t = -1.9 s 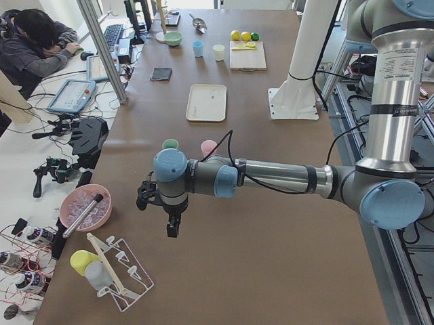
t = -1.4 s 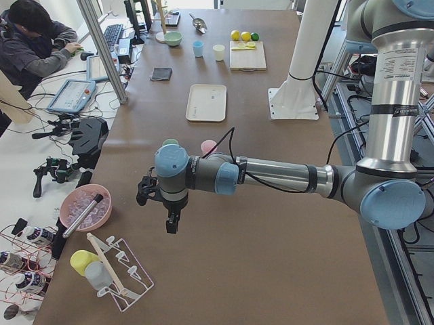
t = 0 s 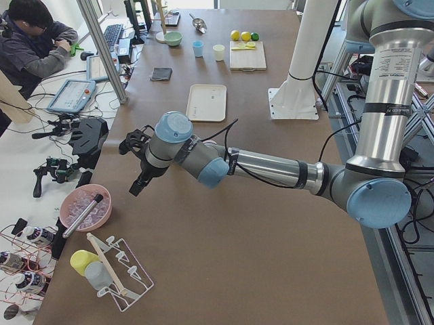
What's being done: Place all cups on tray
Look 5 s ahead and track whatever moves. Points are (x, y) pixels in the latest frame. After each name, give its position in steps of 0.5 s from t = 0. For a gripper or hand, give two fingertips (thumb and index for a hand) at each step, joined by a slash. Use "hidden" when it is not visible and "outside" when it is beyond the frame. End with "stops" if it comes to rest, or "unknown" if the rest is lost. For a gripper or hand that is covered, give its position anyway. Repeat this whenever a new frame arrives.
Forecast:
pink cup: hidden hidden hidden hidden (209, 149) (207, 139) (205, 129) (207, 122) (211, 116) (215, 111) (216, 109)
robot's left gripper: (136, 192)/(152, 174) (131, 184)/(148, 167) (157, 169)/(166, 151) (187, 160)/(191, 143) (199, 161)/(203, 146) (206, 157)/(207, 153) (208, 144)/(208, 143) (206, 114)/(206, 113) (211, 113)/(211, 112) (213, 111)/(213, 110) (210, 108)/(212, 99)
robot's right gripper: outside outside (208, 2)/outside (205, 14)/(207, 9) (205, 15)/(207, 10) (205, 15)/(207, 10) (205, 15)/(207, 10) (205, 16)/(207, 11) (205, 16)/(207, 11) (204, 17)/(206, 12) (200, 20)/(202, 15)

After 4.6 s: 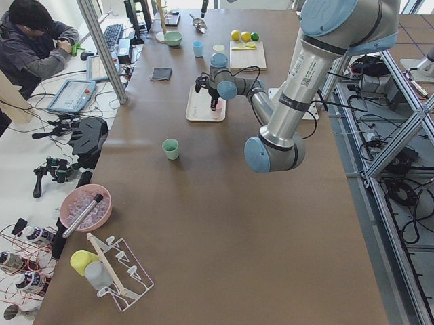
blue cup: (198, 49) (198, 49) (198, 49) (198, 49) (197, 49) (196, 49) (194, 55) (192, 64) (194, 73) (199, 82) (200, 85)
robot's left gripper: (213, 110)/(214, 109) (205, 108)/(208, 95) (192, 115)/(197, 102) (191, 116)/(196, 103) (191, 117)/(196, 103) (190, 117)/(196, 104) (187, 120)/(193, 107) (174, 135)/(182, 121) (168, 142)/(177, 128) (168, 142)/(177, 128) (166, 148)/(174, 134)
robot's right gripper: (203, 18)/(205, 13) (198, 22)/(200, 17) (195, 31)/(197, 26) (197, 41)/(198, 35) (199, 45)/(199, 41) (199, 46)/(199, 46) (192, 48)/(192, 48) (191, 59)/(191, 59) (196, 74)/(197, 74) (196, 80)/(200, 75) (189, 71)/(195, 64)

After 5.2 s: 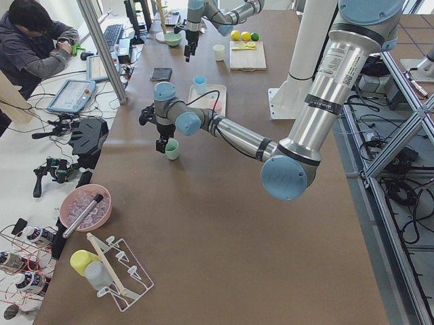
green cup: (171, 149) (171, 149) (172, 149) (177, 138) (185, 118) (190, 111) (193, 110) stops
robot's left gripper: (163, 152)/(171, 138) (162, 155)/(169, 142) (166, 159)/(171, 150) (171, 143)/(171, 143) (181, 121)/(182, 120) (193, 112)/(193, 111) (194, 112)/(194, 111) (186, 108)/(190, 96) (179, 112)/(184, 98) stops
robot's right gripper: (188, 62)/(193, 56) (193, 40)/(197, 34) (197, 32)/(199, 26) (201, 25)/(202, 19) (207, 26)/(207, 19) (206, 26)/(207, 20) (206, 27)/(207, 21) (207, 32)/(209, 26) (213, 44)/(215, 38) (219, 50)/(220, 44) (218, 52)/(219, 50)

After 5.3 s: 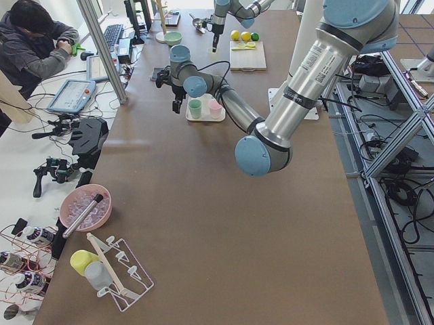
cream cup: (214, 56) (215, 67) (216, 78) (217, 82) stops
robot's left gripper: (178, 113)/(184, 100) (171, 122)/(177, 108) (153, 139)/(163, 126) (149, 146)/(159, 132) (148, 150)/(158, 137) (134, 169)/(146, 154) (132, 203)/(146, 182) (166, 249)/(177, 225) (181, 253)/(190, 228) (186, 236)/(192, 212) (183, 229)/(190, 206)
robot's right gripper: (214, 53)/(214, 53) (213, 62)/(213, 62) (218, 75)/(218, 74) (217, 79)/(217, 78) (209, 74)/(213, 67) (196, 49)/(199, 41) (194, 20)/(194, 11) (203, 1)/outside (214, 4)/outside (217, 4)/outside (223, 4)/outside

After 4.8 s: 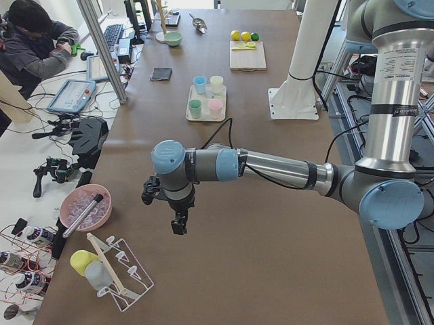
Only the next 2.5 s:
human hand on the right: (66, 43)/(71, 50) (72, 44)/(79, 49) (78, 45)/(85, 49) stops

